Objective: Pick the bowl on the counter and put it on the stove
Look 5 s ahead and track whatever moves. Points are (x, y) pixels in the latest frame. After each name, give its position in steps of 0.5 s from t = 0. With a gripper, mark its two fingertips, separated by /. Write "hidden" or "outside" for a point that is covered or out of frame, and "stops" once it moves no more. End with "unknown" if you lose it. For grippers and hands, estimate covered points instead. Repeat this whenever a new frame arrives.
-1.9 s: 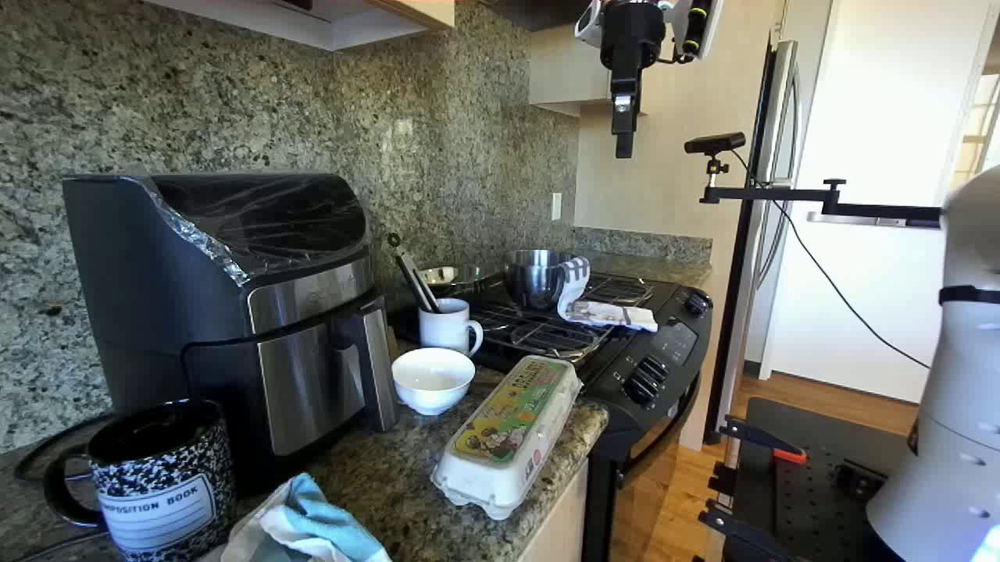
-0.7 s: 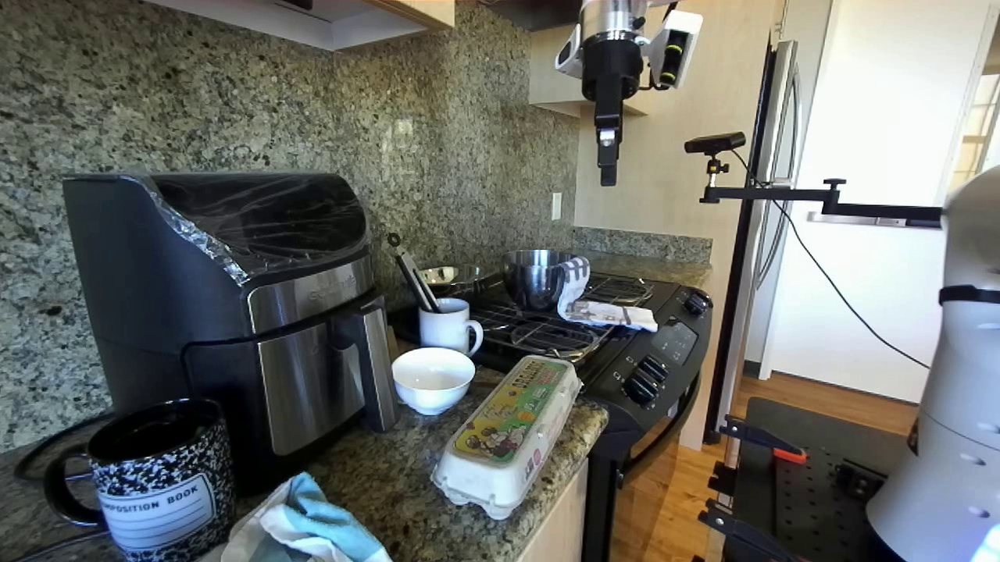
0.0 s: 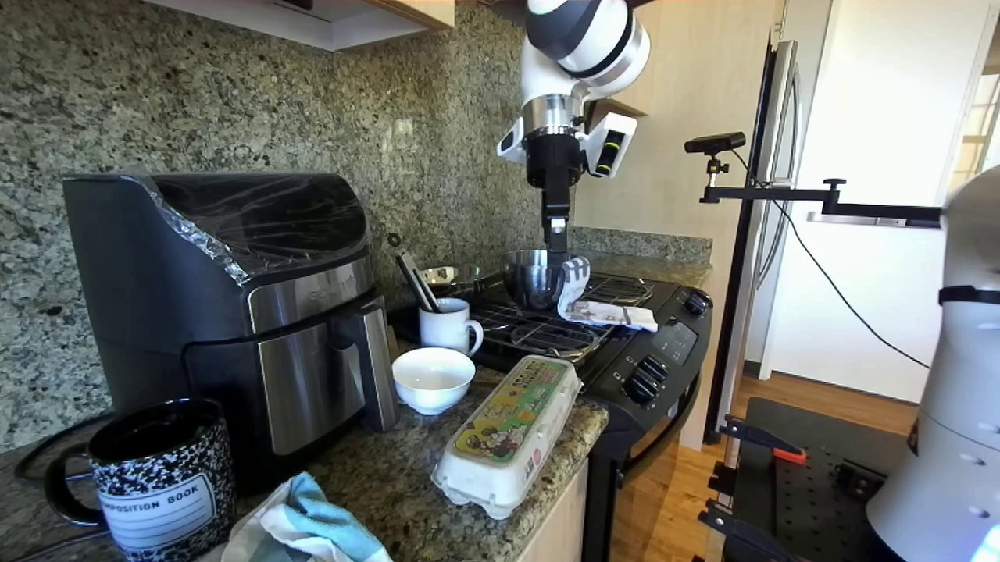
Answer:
gripper: (553, 266)/(557, 253) (550, 273)/(556, 258) (534, 298)/(541, 289) (501, 332)/(510, 332) (476, 347)/(483, 354) (454, 365)/(459, 377) (443, 376)/(449, 392) (439, 381)/(445, 398) (436, 390)/(443, 407) (437, 394)/(444, 411) (437, 403)/(442, 415)

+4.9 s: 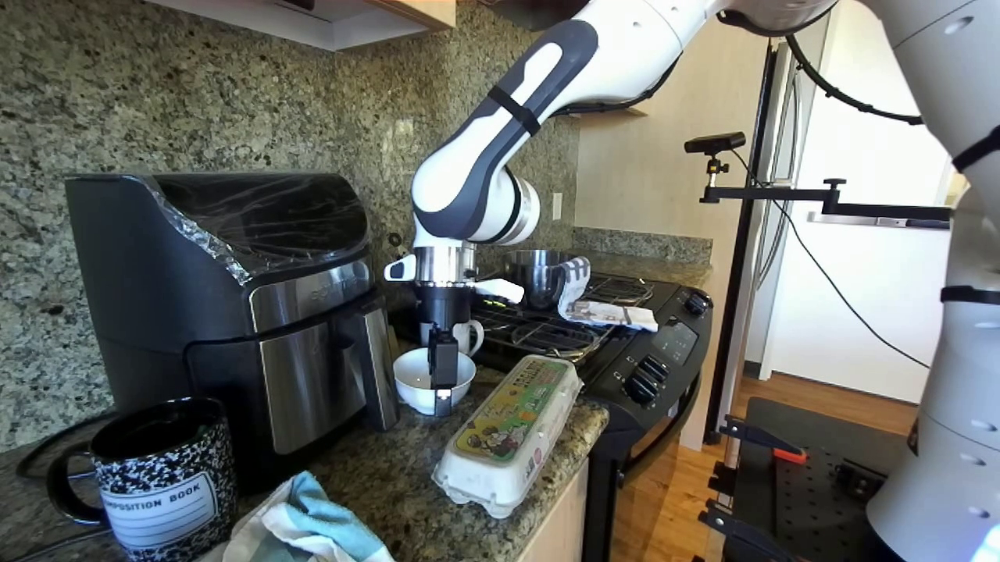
gripper: (437, 400)/(443, 414) (436, 406)/(437, 411) (432, 396)/(433, 398) (432, 396)/(433, 398) (432, 396)/(433, 399) (434, 387)/(435, 389) (445, 362)/(446, 363) (449, 362)/(451, 363) (450, 361)/(457, 367) (444, 383)/(455, 392) (438, 404)/(449, 417)

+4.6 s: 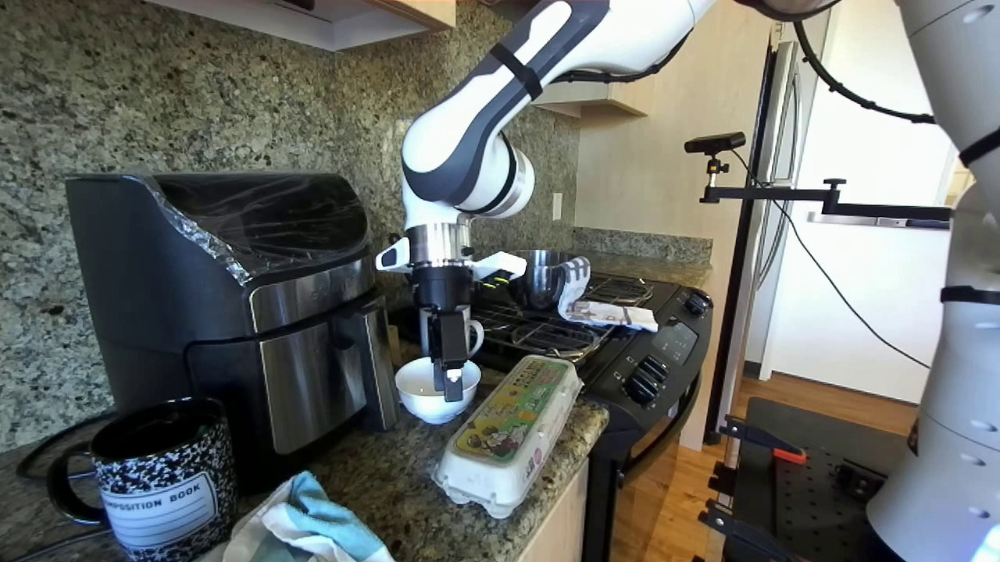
white bowl: (437, 389) (437, 389) (437, 389) (437, 389) (437, 390) (435, 389) (432, 388) (432, 384) (433, 377) (433, 368) (433, 345)
gripper: (442, 389)/(453, 400) (437, 405)/(448, 418) (437, 404)/(447, 418) (441, 408)/(450, 421) (442, 417)/(447, 426) (439, 414)/(441, 418) (434, 401)/(435, 404) (434, 386)/(435, 388) (436, 371)/(436, 372) (435, 362)/(435, 363) (434, 336)/(434, 336)

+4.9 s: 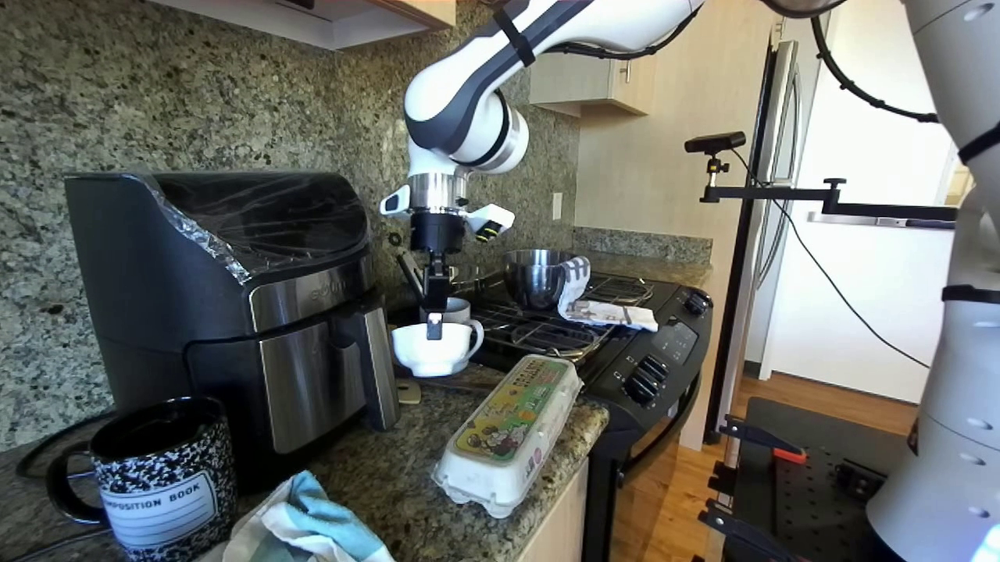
white bowl: (431, 348) (446, 322) (461, 296) (478, 275) (501, 274) (521, 278) (537, 291) (553, 304) (563, 312) stops
gripper: (433, 340)/(433, 340) (440, 313)/(440, 313) (453, 285)/(453, 285) (480, 259)/(480, 258) (497, 251)/(497, 250) (515, 275)/(515, 275) (529, 300)/(529, 301) (545, 305)/(544, 306) (553, 313)/(552, 314) stops

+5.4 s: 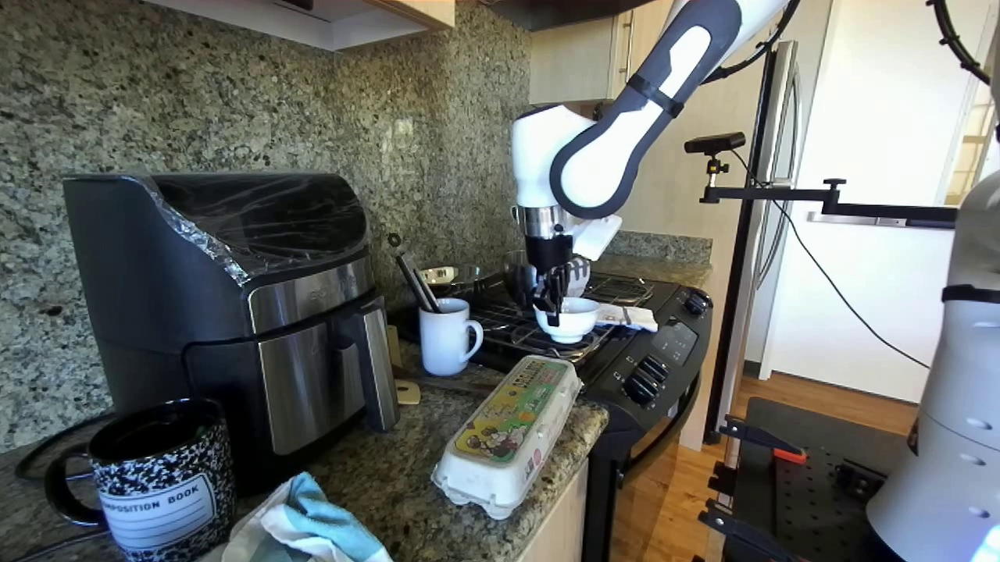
gripper: (554, 323)/(553, 324) (552, 331)/(551, 333) (551, 331)/(550, 332) (553, 330)/(552, 331) (556, 324)/(548, 337) (558, 313)/(543, 339) (554, 309)/(538, 334) (545, 289)/(528, 310) (522, 276)/(509, 287) stops

